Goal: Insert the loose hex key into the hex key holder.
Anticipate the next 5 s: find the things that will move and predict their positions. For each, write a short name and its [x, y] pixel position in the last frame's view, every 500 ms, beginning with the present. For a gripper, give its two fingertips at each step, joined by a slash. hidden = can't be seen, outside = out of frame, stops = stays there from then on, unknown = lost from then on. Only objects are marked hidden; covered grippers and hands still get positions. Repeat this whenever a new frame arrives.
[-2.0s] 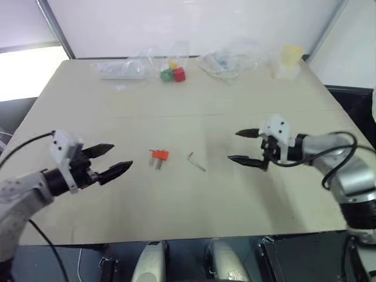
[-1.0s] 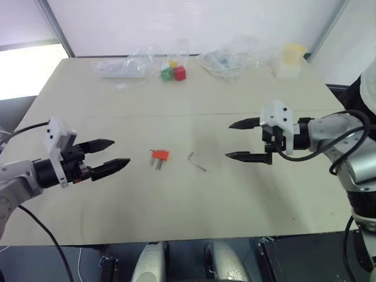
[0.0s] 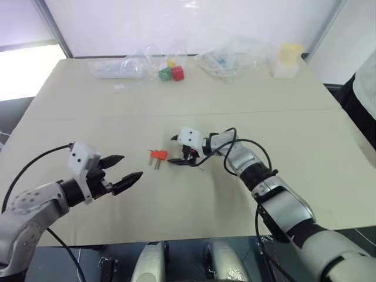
orange hex key holder: [158, 156] [154, 158] [153, 159] [150, 159] [150, 158] [147, 157] [159, 135] [156, 118] [156, 122] [155, 126] [155, 129]
left gripper: [125, 156]/[143, 172] [115, 150]/[135, 164] [110, 151]/[130, 164] [112, 153]/[132, 167] [113, 155]/[134, 169] [111, 156]/[132, 169] [103, 133]/[126, 143] [128, 121]/[145, 138] [140, 119]/[153, 138] [144, 119]/[156, 136] [147, 118]/[158, 134]
right gripper: [170, 139]/[167, 160] [167, 144]/[164, 166] [164, 146]/[162, 167] [159, 148]/[154, 168] [156, 148]/[151, 167] [152, 151]/[152, 161] [166, 139]/[164, 129] [164, 121]/[163, 111] [164, 124]/[162, 114] [164, 127]/[162, 118] [163, 131]/[161, 121]

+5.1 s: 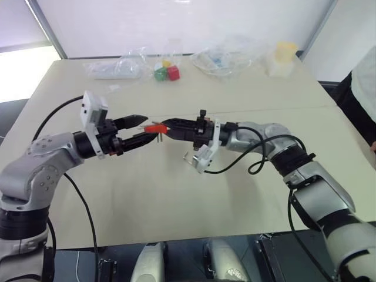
orange hex key holder: [155, 130] [154, 129] [157, 130] [154, 130] [150, 130] [147, 131] [144, 132] [144, 132] [143, 132] [148, 127] [159, 120]
silver hex key: [191, 162] [191, 162] [191, 162] [191, 161] [192, 161] [192, 161] [191, 162] [191, 162] hidden [192, 127] [175, 83]
left gripper: [148, 118]/[159, 133] [151, 120]/[162, 136] [156, 125]/[161, 130] [153, 125]/[158, 130] [149, 125]/[154, 130] [145, 126]/[151, 131] [142, 128]/[148, 133] [142, 128]/[148, 133] [141, 128]/[147, 133] [146, 123]/[152, 128] [157, 115]/[162, 119]
right gripper: [163, 132]/[161, 122] [163, 131]/[160, 121] [164, 132]/[163, 121] [174, 131]/[168, 128] [185, 129]/[174, 136] [194, 131]/[180, 147] [193, 147]/[182, 166] [189, 152]/[181, 166] [186, 157]/[184, 160] [191, 122]/[189, 124] [172, 71]/[169, 72]

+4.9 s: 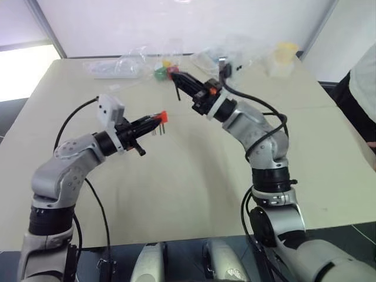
orange hex key holder: [158, 120] [160, 116] [158, 111] [159, 110] [159, 109] stops
silver hex key: [176, 85] [170, 73] [163, 78] [160, 81] [160, 80] [159, 78] [162, 77] [161, 73] [159, 75] stops
left gripper: [156, 116]/[162, 120] [159, 112]/[164, 116] [156, 107]/[161, 111] [156, 106]/[161, 109] [157, 104]/[163, 108] [158, 103]/[163, 107] [159, 102]/[164, 106] [157, 104]/[163, 108] [157, 102]/[163, 106] stops
right gripper: [173, 73]/[170, 74] [167, 62]/[164, 64] [160, 69]/[157, 71] [156, 72]/[153, 75] [156, 71]/[153, 73] [155, 69]/[152, 71] [158, 68]/[155, 70] [158, 63]/[155, 66] [155, 66]/[152, 68] stops

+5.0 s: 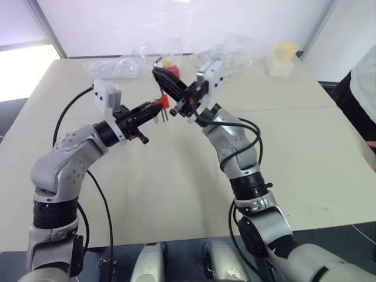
orange hex key holder: [160, 106] [159, 106] [156, 105] [155, 105] [156, 105] [156, 105] [156, 105] [156, 105] [156, 104] [161, 113] [162, 143]
silver hex key: [159, 76] [160, 77] [164, 76] [161, 74] [158, 74] [156, 74] [158, 74] [159, 80] [162, 99] [168, 109] [170, 141]
left gripper: [157, 101]/[163, 105] [156, 102]/[162, 105] [153, 100]/[159, 104] [153, 100]/[159, 103] [153, 100]/[159, 104] [153, 100]/[159, 103] [153, 100]/[159, 103] [153, 100]/[159, 103] [153, 99]/[159, 103] [158, 108]/[164, 111] [160, 139]/[165, 142]
right gripper: [155, 67]/[152, 70] [156, 68]/[153, 70] [162, 68]/[159, 70] [159, 66]/[156, 68] [154, 65]/[151, 68] [153, 66]/[150, 68] [154, 66]/[151, 69] [157, 69]/[151, 74] [165, 76]/[147, 91] [190, 97]/[174, 112] [196, 105]/[179, 118]

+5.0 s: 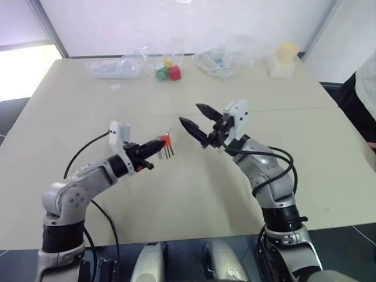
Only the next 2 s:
orange hex key holder: [162, 143] [149, 160] [136, 160] [133, 162] [130, 163]
silver hex key: [170, 141] [154, 153] [142, 156] [138, 158] [135, 160]
left gripper: [160, 139]/[165, 142] [149, 157]/[153, 158] [136, 156]/[140, 157] [135, 157]/[140, 156] [127, 160]/[132, 159]

